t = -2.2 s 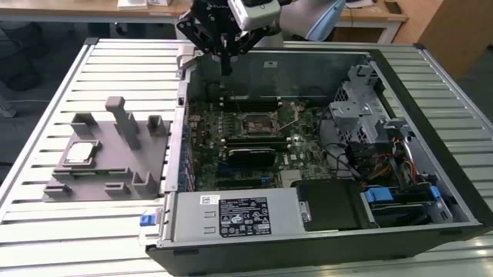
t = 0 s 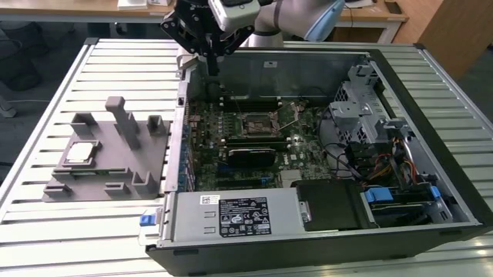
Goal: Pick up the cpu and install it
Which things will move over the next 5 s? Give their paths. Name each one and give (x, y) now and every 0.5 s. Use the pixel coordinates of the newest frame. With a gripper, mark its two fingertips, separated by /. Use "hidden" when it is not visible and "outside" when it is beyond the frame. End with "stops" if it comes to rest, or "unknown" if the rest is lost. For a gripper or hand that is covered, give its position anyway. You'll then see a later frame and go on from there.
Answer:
gripper: (214, 76)/(214, 76) (211, 76)/(210, 76) (208, 76)/(207, 76) (205, 76)/(205, 76) (202, 76)/(202, 76) (199, 77)/(198, 77) (195, 77)/(195, 77) (192, 77)/(191, 77) (188, 77)/(188, 77) (184, 77)/(184, 77) (180, 78)/(179, 78)

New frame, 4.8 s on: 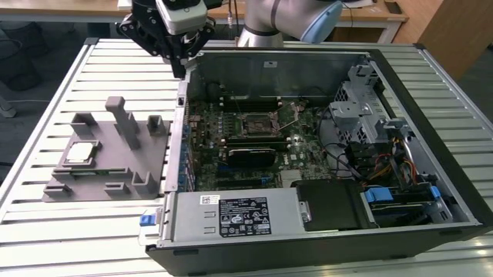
gripper: (182, 78)/(181, 78) (177, 78)/(177, 78) (172, 78)/(171, 78) (165, 79)/(164, 79) (156, 79)/(156, 79) (146, 79)/(146, 79) (137, 79)/(137, 79) (130, 79)/(130, 79) (123, 80)/(122, 80) (114, 80)/(114, 80) (105, 80)/(105, 80)

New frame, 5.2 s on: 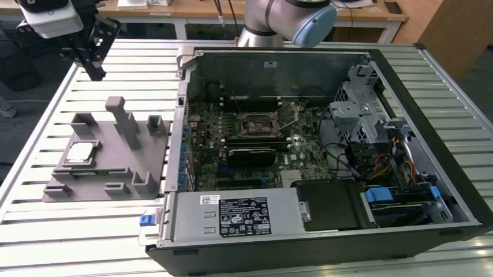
gripper: (101, 80)/(101, 80) (92, 81)/(92, 81) (83, 81)/(83, 81) (75, 81)/(75, 81) (68, 81)/(68, 81) (62, 82)/(61, 82) (54, 82)/(54, 82) (48, 84)/(47, 84) (47, 86)/(47, 86) (47, 91)/(47, 91) (48, 96)/(47, 96)

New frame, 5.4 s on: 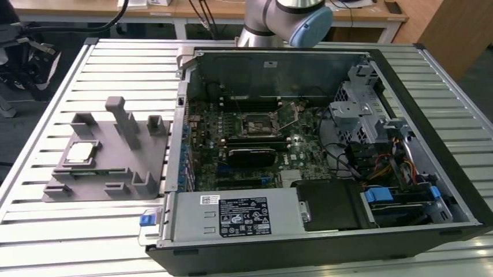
gripper: (50, 101)/(47, 101) (58, 106)/(42, 106) (64, 112)/(37, 111) (69, 116)/(32, 115) (71, 119)/(35, 118) (71, 122)/(35, 121) (73, 125)/(38, 124) (75, 128)/(40, 127) (77, 131)/(43, 130) (79, 134)/(46, 133) (81, 136)/(48, 136)

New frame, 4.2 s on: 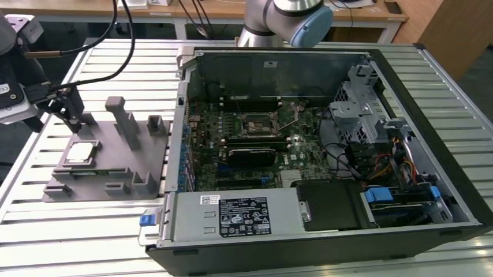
gripper: (78, 132)/(44, 131) (80, 135)/(47, 134) (82, 138)/(49, 137) (84, 140)/(52, 140) (85, 142)/(53, 142) (86, 143)/(55, 143) (88, 145)/(57, 144) (90, 146)/(60, 145) (92, 148)/(62, 147) (93, 150)/(63, 150) (94, 152)/(65, 152)

